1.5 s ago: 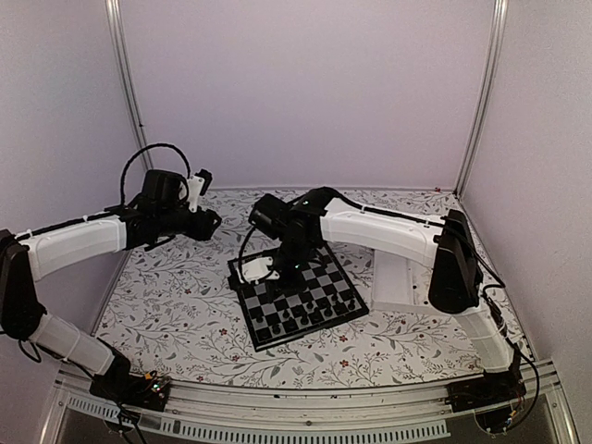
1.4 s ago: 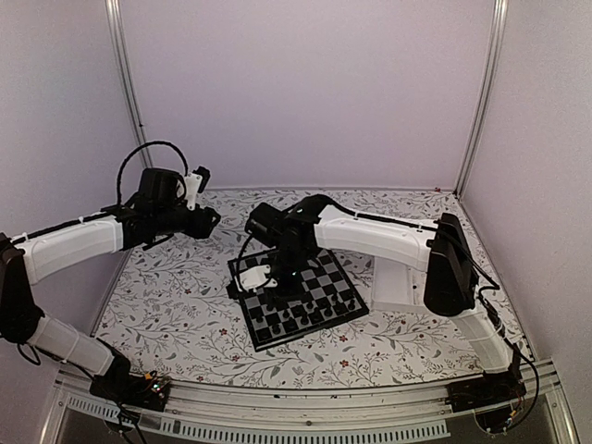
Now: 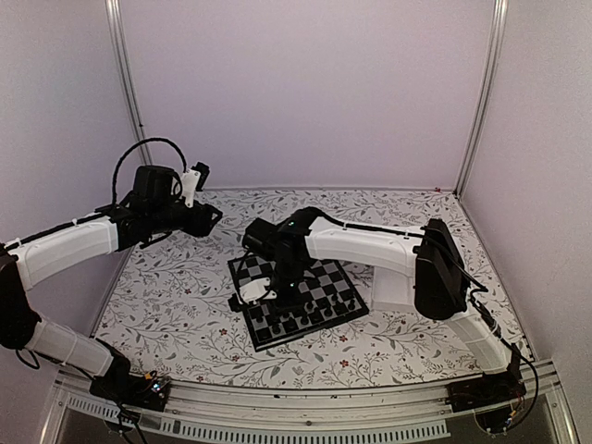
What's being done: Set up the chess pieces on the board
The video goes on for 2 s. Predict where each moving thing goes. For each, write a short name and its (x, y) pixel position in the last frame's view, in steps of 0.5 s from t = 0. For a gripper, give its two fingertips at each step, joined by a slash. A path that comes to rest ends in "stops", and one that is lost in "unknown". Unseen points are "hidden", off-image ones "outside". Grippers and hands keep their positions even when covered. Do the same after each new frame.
robot's left gripper: (202, 209)/(221, 215) (203, 209)/(221, 216) (203, 210)/(221, 217) (203, 205)/(222, 212) (173, 193)/(207, 201)
robot's right gripper: (275, 318)/(274, 314) (274, 321)/(272, 316) (274, 319)/(270, 309) (305, 244)/(303, 223) (428, 189)/(451, 178)

